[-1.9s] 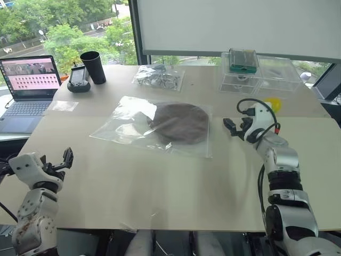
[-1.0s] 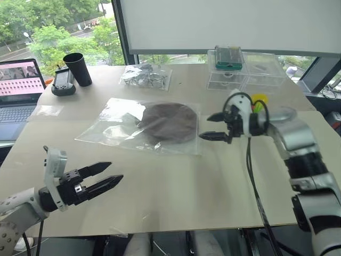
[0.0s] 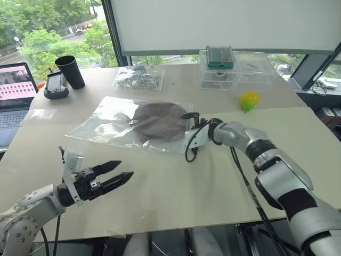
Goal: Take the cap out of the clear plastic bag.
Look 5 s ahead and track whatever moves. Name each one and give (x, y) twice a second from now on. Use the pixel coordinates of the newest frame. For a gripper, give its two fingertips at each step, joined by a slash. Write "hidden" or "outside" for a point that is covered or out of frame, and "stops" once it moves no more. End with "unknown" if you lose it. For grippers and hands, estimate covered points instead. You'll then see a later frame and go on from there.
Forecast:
brown cloth cap: (159, 122) (158, 119) (164, 121) (177, 123) (176, 125) (176, 127) (173, 128) (172, 129) (168, 129) (167, 132) (164, 133)
large clear plastic bag: (137, 125) (135, 122) (141, 120) (155, 120) (157, 123) (157, 126) (156, 127) (154, 128) (152, 128) stops
left gripper: (121, 162)/(134, 172) (121, 162)/(133, 172) (122, 161)/(134, 172) (124, 162)/(136, 173) (126, 161)/(137, 172) (128, 162)/(139, 173) stops
right gripper: (184, 134)/(180, 117) (180, 131)/(178, 124) (180, 134)/(179, 132) (184, 138)/(184, 136) (179, 143)/(180, 139) (172, 157)/(182, 142) (195, 152)/(202, 135) (201, 143)/(204, 132) (192, 139)/(193, 134) (188, 145)/(189, 142) (176, 146)/(176, 143)

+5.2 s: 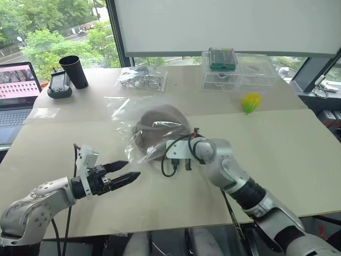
large clear plastic bag: (151, 130) (149, 129) (147, 130) (147, 129) (146, 128) (150, 129) (149, 129) (149, 129) (149, 126) (153, 118) (154, 118)
left gripper: (129, 162)/(141, 173) (128, 164)/(141, 173) (125, 164)/(140, 172) (123, 150)/(135, 164) (130, 127)/(141, 151) (154, 139)/(163, 159) (150, 145)/(157, 161) (150, 149)/(154, 157) (151, 145)/(152, 148) (157, 125)/(159, 128) (159, 123)/(161, 126)
right gripper: (169, 146)/(169, 142) (163, 146)/(162, 137) (159, 151)/(157, 136) (164, 159)/(168, 140) (174, 152)/(182, 136) (195, 139)/(204, 126) (180, 160)/(188, 147) (178, 167)/(186, 154) (175, 162)/(182, 149) (168, 153)/(173, 136) (169, 140)/(172, 121)

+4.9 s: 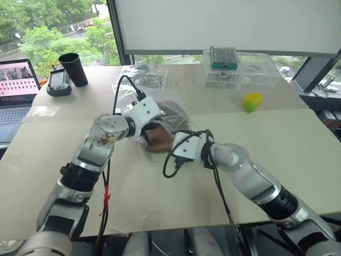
brown cloth cap: (163, 127) (163, 127) (166, 125) (166, 125) (166, 125) (166, 125) (163, 117) (167, 129) (172, 137) (183, 137) (199, 113)
left gripper: (158, 123)/(160, 125) (161, 120)/(163, 123) (162, 107)/(163, 110) (160, 108)/(162, 111) (160, 108)/(162, 111) (160, 109)/(161, 111) stops
right gripper: (169, 151)/(171, 133) (168, 115)/(174, 94) (166, 151)/(168, 132) (170, 154)/(171, 139) (170, 150)/(171, 140) (170, 146)/(170, 142) (173, 129)/(174, 126) (183, 135)/(185, 131) (189, 140)/(191, 131) (211, 135)/(213, 127) (231, 103)/(234, 95)

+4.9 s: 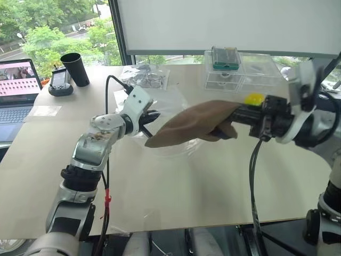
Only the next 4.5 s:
brown cloth cap: (194, 124) (216, 69) (221, 41) (214, 57) (186, 103) (176, 123) stops
large clear plastic bag: (158, 118) (159, 117) (159, 116) (157, 117) (151, 124) (145, 130) stops
left gripper: (159, 111)/(160, 114) (158, 111)/(160, 114) (157, 111)/(159, 113) (156, 112)/(158, 114) (147, 134)/(150, 136) (145, 147)/(145, 152) (144, 147)/(150, 162) (139, 150)/(151, 167) (100, 147)/(119, 155) (61, 145)/(87, 143)
right gripper: (226, 116)/(228, 108) (253, 50)/(258, 42) (266, 14)/(272, 12) (235, 43)/(239, 38) (196, 106)/(198, 102) (185, 133)/(187, 128) (177, 151)/(188, 134) (178, 153)/(192, 136) (202, 144)/(219, 133) (225, 136)/(247, 130)

